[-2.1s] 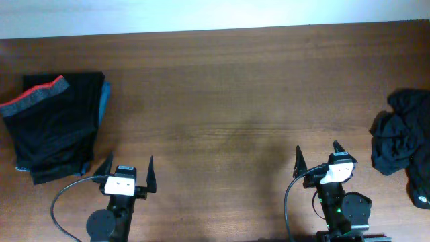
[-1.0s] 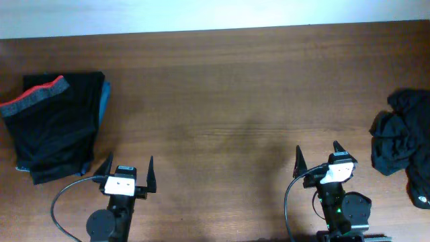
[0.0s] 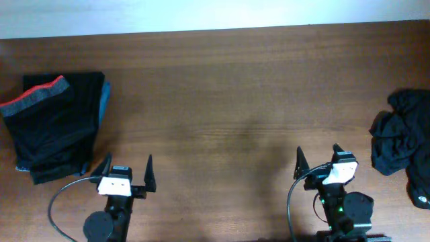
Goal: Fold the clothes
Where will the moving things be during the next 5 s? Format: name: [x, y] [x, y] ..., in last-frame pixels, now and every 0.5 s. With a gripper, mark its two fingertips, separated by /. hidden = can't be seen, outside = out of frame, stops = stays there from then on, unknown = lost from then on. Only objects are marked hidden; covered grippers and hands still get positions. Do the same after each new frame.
dark t-shirt: [400, 133] [400, 133] [400, 133] [400, 133] [400, 132] [390, 128] [346, 126] [303, 123] [287, 126] [279, 130] [277, 130]
robot's left gripper: [112, 152]/[149, 156] [101, 138]/[142, 141] [104, 127]/[143, 128] [108, 127]/[145, 128] [107, 124]/[145, 125] [107, 122]/[144, 124] [106, 119]/[144, 120] [106, 119]/[144, 120] [117, 115]/[152, 118] [178, 122]/[201, 128] [222, 154]/[240, 161]
robot's right gripper: [301, 149]/[335, 146] [313, 145]/[351, 146] [325, 130]/[361, 139] [380, 151]/[406, 176] [371, 153]/[392, 174] [385, 145]/[386, 145] [294, 97]/[295, 97] [241, 113]/[241, 113] [263, 106]/[283, 95] [295, 112]/[319, 108] [321, 109]/[346, 110]

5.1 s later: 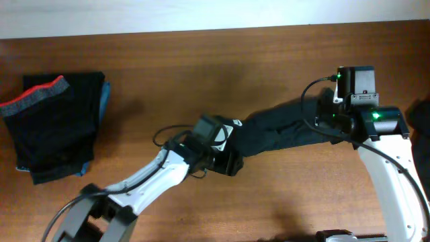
dark t-shirt: [277, 130] [277, 130] [277, 130] [277, 130] [275, 130] [266, 129] [250, 128] [243, 129] [243, 129] [243, 130] [241, 133]
robot's left gripper: [223, 159]/[242, 165] [230, 162]/[248, 166] [236, 158]/[244, 159] [238, 157]/[238, 157] [230, 148]/[230, 148] [206, 133]/[206, 133] [181, 116]/[181, 116] [172, 116]/[172, 116] stops
robot's right gripper: [324, 109]/[349, 111] [322, 110]/[347, 112] [322, 110]/[346, 112] [322, 111]/[346, 113] [321, 112]/[345, 113] [321, 111]/[346, 113] [333, 116]/[358, 123] [307, 138]/[328, 145] [300, 138]/[313, 142] [303, 133]/[319, 137] [308, 146]/[308, 146]

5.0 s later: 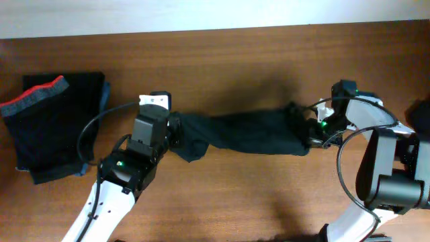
dark t-shirt: [241, 133] [250, 127] [244, 120] [239, 112] [232, 106] [232, 128] [234, 130] [237, 131] [240, 131] stops
robot's left gripper: [171, 119]/[171, 119] [165, 111]/[165, 111] [144, 101]/[144, 101] [153, 65]/[153, 65] [149, 92]/[149, 92] [153, 122]/[155, 122] [149, 117]/[153, 117] [162, 146]/[173, 145] [164, 151]/[176, 150] [167, 154]/[179, 152] [171, 147]/[179, 146]
robot's right gripper: [308, 146]/[308, 146] [335, 99]/[335, 99] [348, 101]/[349, 101] [341, 76]/[342, 76] [340, 105]/[340, 105] [327, 141]/[328, 142] [328, 129]/[330, 129] stops

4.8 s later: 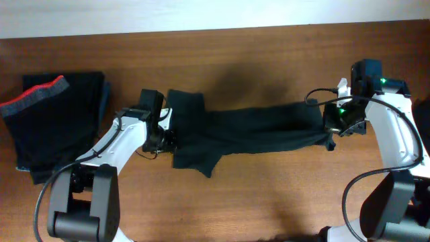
dark t-shirt: [241, 131] [241, 131] [239, 127] [236, 127] [235, 126] [235, 126] [227, 122] [232, 113] [226, 106] [236, 82] [232, 72]
robot's left gripper: [169, 149]/[179, 148] [176, 146]/[176, 146] [166, 114]/[166, 114] [163, 110]/[163, 110] [163, 110]/[163, 110] [163, 110]/[163, 110] [162, 111]/[162, 111] [144, 89]/[144, 89] [117, 77]/[117, 77] [136, 25]/[136, 25] [136, 71]/[136, 71]
robot's right gripper: [328, 129]/[330, 130] [328, 130]/[330, 130] [323, 127]/[335, 129] [318, 141]/[333, 145] [306, 153]/[320, 157] [312, 155]/[312, 155] [332, 113]/[333, 113] [349, 93]/[349, 93] [360, 90]/[361, 90] [344, 45]/[344, 45] [344, 89]/[344, 89]

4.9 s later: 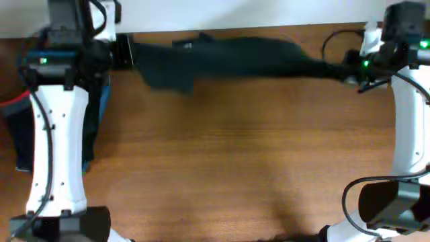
dark t-shirt: [232, 62] [232, 111] [232, 114] [234, 103] [237, 61] [239, 44] [237, 33] [235, 26] [237, 24] [236, 28] [239, 41]
robot's left gripper: [131, 47]/[131, 47] [147, 124]/[147, 124] [156, 118]/[156, 118] [160, 87]/[160, 87] [145, 27]/[145, 27] [142, 0]/[142, 0] outside outside outside outside [161, 31]/[161, 31]
robot's right gripper: [344, 74]/[344, 74] [332, 140]/[332, 140] [329, 138]/[330, 138] [334, 99]/[335, 99] [340, 58]/[342, 59] [345, 23]/[345, 23] outside [340, 12]/[341, 12] outside [337, 14]/[337, 14] [328, 49]/[328, 49]

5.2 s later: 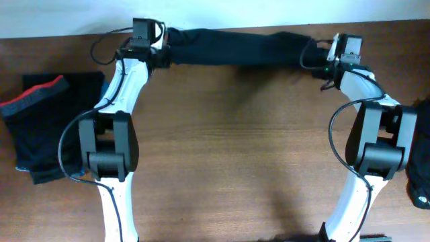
dark t-shirt: [242, 48] [245, 76] [243, 95] [241, 102] [236, 71] [234, 71] [238, 101] [246, 111] stops
robot's left gripper: [161, 52]/[161, 52] [154, 89]/[154, 89] [152, 106]/[152, 106] [117, 73]/[117, 73] [139, 25]/[139, 25] [132, 45]/[132, 45] [160, 118]/[160, 118] [151, 122]/[167, 122] [139, 127]/[157, 127] [149, 136]/[164, 133] [162, 143]/[163, 143]
robot's right gripper: [324, 65]/[324, 65] [323, 102]/[323, 102] [325, 116]/[325, 117] [374, 83]/[375, 84] [339, 52]/[340, 53] [344, 66]/[346, 67] [326, 139]/[329, 140] [319, 161]/[328, 163] [322, 161]/[330, 163] stops

